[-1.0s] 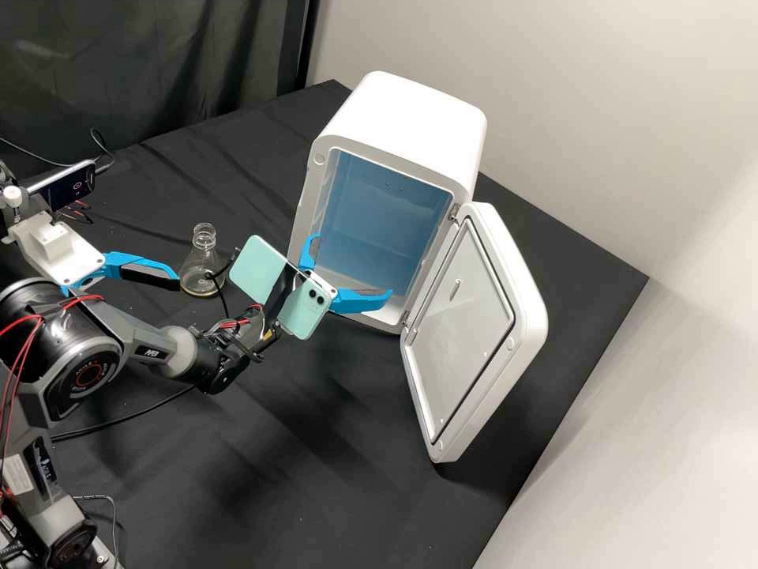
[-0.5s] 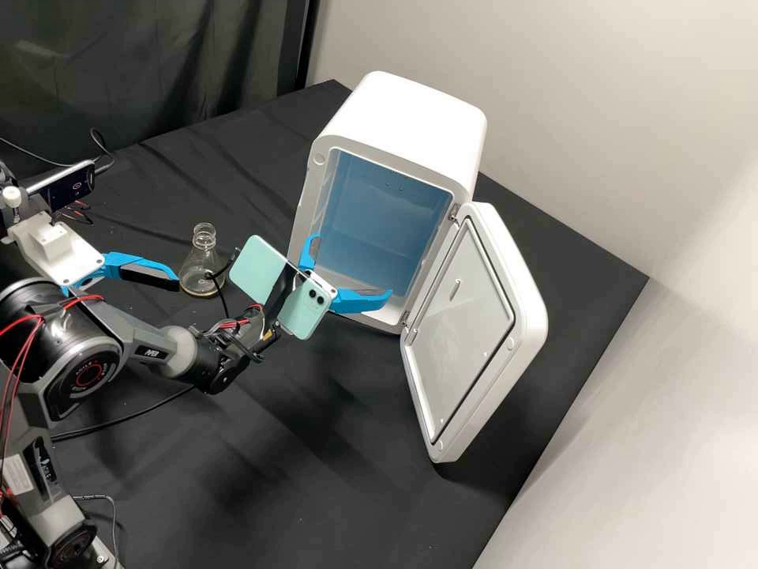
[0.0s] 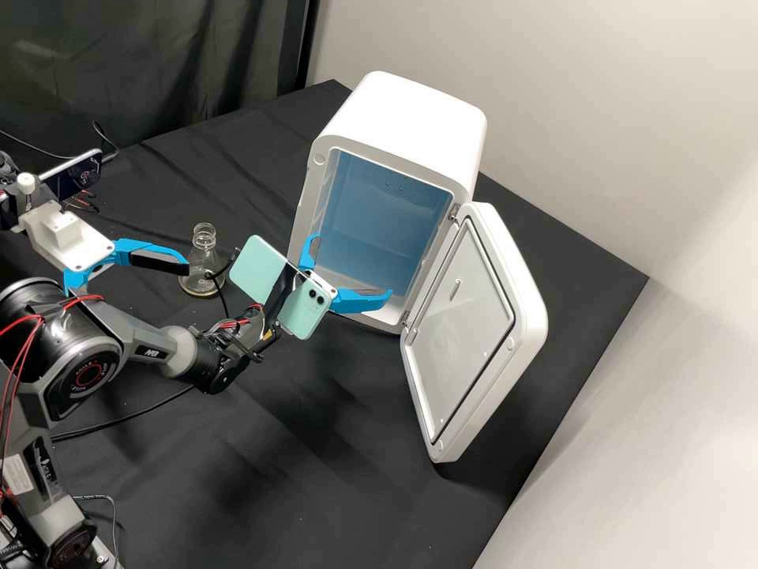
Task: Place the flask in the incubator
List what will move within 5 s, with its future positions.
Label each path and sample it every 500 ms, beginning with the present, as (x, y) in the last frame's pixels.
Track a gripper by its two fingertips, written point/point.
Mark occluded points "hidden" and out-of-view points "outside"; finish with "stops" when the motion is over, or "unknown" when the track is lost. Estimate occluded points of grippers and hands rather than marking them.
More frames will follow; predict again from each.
clear glass conical flask: (203, 263) (203, 263) (203, 263) (203, 263) (203, 263) (203, 263) (203, 263) (204, 261) (214, 251) (218, 246) (220, 244)
robot's left gripper: (92, 322)/(180, 261) (96, 312)/(181, 253) (99, 306)/(179, 249) (98, 306)/(176, 249) (87, 325)/(165, 272) (101, 321)/(171, 268) (128, 318)/(185, 263) (142, 314)/(193, 257) (161, 305)/(203, 247) (173, 300)/(210, 241) (161, 295)/(203, 238)

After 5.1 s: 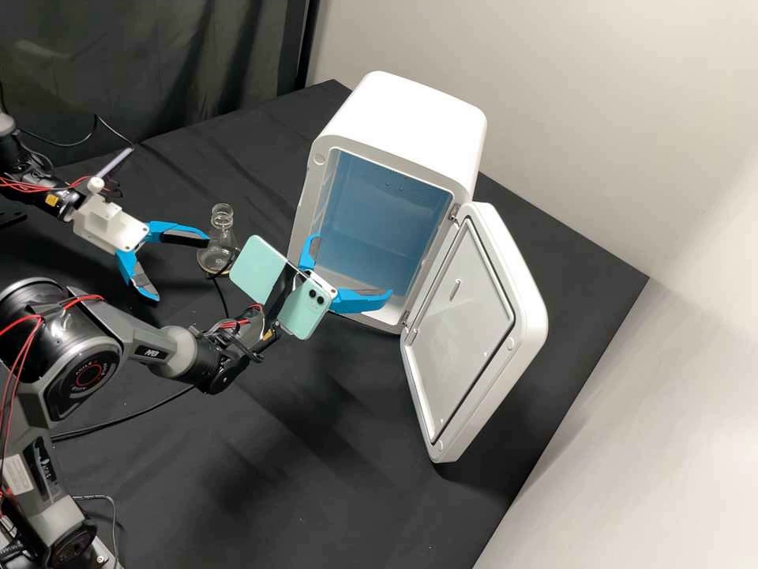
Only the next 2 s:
robot's left gripper: (149, 293)/(198, 237) (118, 298)/(182, 246) (91, 286)/(160, 239) (97, 273)/(157, 226) (98, 267)/(153, 220)

